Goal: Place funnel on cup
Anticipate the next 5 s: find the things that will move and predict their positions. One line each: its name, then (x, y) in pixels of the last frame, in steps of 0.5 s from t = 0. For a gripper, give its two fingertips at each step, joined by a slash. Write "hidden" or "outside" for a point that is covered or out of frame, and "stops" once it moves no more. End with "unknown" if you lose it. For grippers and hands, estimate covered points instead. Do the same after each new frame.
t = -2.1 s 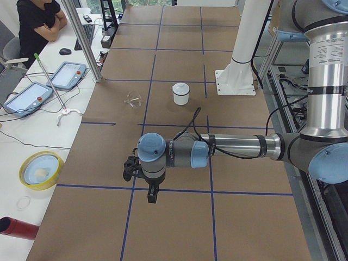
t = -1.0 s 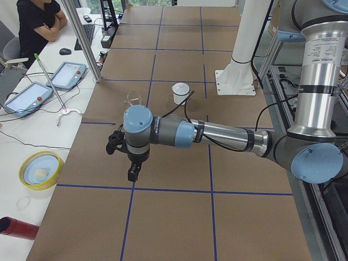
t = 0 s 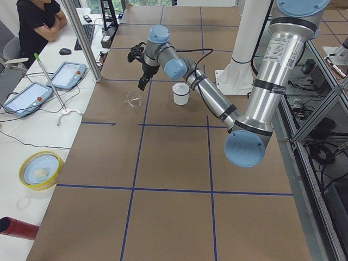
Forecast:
robot's left gripper: (139, 92)/(148, 81) (159, 85)/(163, 73) (173, 82)/(174, 72) (178, 86)/(178, 76) (179, 88)/(178, 79) (180, 88)/(180, 81) (181, 88)/(181, 82) (181, 88)/(181, 83) (182, 89)/(181, 84) (182, 88)/(182, 84) (183, 85)/(183, 82)

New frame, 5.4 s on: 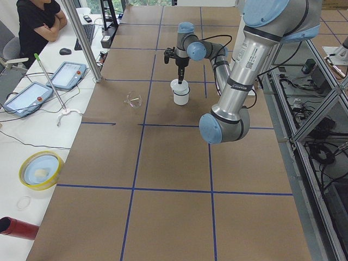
white round lid: (179, 85) (177, 99) (175, 112) (175, 115) stops
clear funnel: (134, 99) (134, 99) (134, 99) (134, 99) (134, 99) (134, 99) (134, 99) (134, 99) (133, 98) (134, 95) (141, 84)
robot's left gripper: (180, 85)/(180, 82) (179, 102)/(180, 98) (175, 113)/(176, 110) (174, 117)/(175, 112) (166, 110)/(168, 99) (149, 96)/(146, 84) (141, 97)/(133, 86) (139, 98)/(132, 88) (135, 97)/(131, 90) (131, 90)/(130, 89) (136, 79)/(136, 78)

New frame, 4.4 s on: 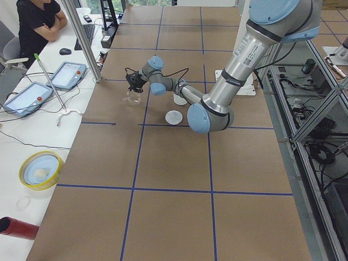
clear funnel: (133, 97) (140, 86) (156, 81) (175, 78) (180, 78) (181, 78) (182, 81) (182, 83) (182, 86) stops
robot's left gripper: (131, 92)/(131, 91) (134, 81)/(134, 80) (149, 69)/(148, 68) (171, 72)/(170, 71) (182, 74)/(182, 73) (181, 76)/(181, 75) (183, 78)/(183, 77) (182, 79)/(182, 78) (180, 82)/(179, 81) (178, 82)/(177, 76) (175, 75)/(175, 67)

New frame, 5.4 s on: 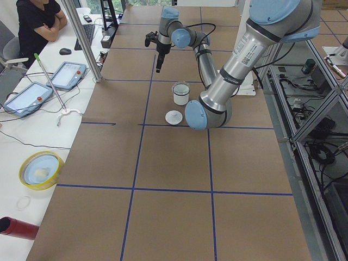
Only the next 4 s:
robot's left gripper: (154, 75)/(158, 66) (128, 102)/(135, 91) (127, 160)/(135, 143) (149, 192)/(155, 173) (152, 196)/(158, 176) stops

